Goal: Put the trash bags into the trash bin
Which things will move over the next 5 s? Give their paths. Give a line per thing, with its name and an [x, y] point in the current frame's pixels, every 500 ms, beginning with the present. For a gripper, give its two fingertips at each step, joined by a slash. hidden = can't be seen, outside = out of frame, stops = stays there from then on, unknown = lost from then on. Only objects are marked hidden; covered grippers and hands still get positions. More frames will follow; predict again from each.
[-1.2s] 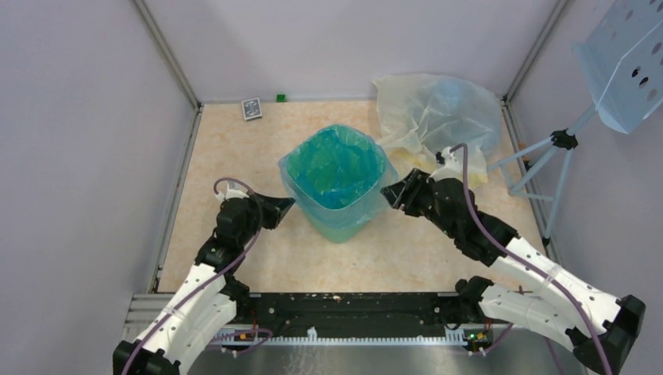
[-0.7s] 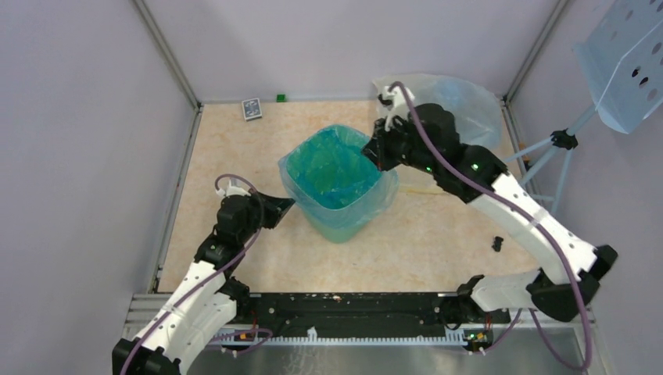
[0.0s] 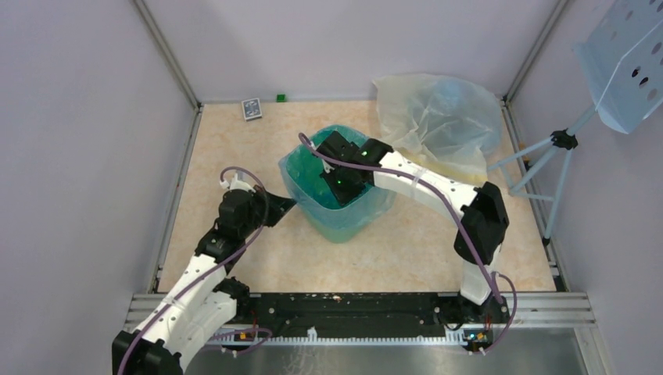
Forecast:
robot's left gripper: [295, 200]/[295, 200] [299, 203]/[299, 203] [300, 201]/[300, 201] [301, 202]/[301, 202] [282, 194]/[285, 192] [270, 184]/[278, 181] [272, 186]/[284, 181] [261, 172]/[285, 163] [277, 176]/[292, 166] [286, 157]/[295, 152] [284, 163]/[290, 160]
robot's right gripper: [341, 203]/[341, 203] [352, 210]/[352, 210] [356, 219]/[356, 219] [355, 218]/[355, 218] [354, 220]/[354, 220] [347, 215]/[347, 214] [337, 183]/[337, 183] [358, 141]/[369, 136] [371, 145]/[395, 135] [373, 158]/[395, 148] [373, 159]/[396, 149]

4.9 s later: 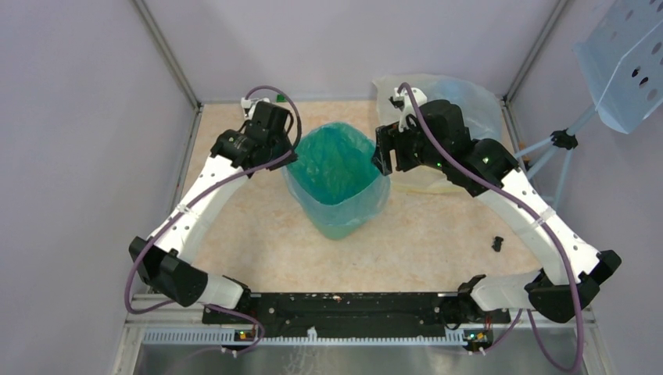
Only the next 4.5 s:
green trash bin: [336, 180] [329, 171] [317, 147] [328, 133] stops
translucent blue trash bag: [337, 175] [329, 166] [317, 141] [328, 126] stops
robot's left gripper: [284, 160]/[292, 157] [280, 165]/[280, 165] [259, 132]/[259, 132] [275, 118]/[294, 111] [250, 126]/[278, 116] [242, 186]/[269, 178] [238, 185]/[265, 180] [242, 183]/[269, 183] stops
robot's right gripper: [373, 159]/[395, 149] [374, 158]/[396, 149] [387, 182]/[410, 177] [384, 185]/[410, 181] [405, 171]/[436, 170] [447, 168]/[477, 176] [446, 192]/[476, 196] [449, 178]/[478, 182] stops

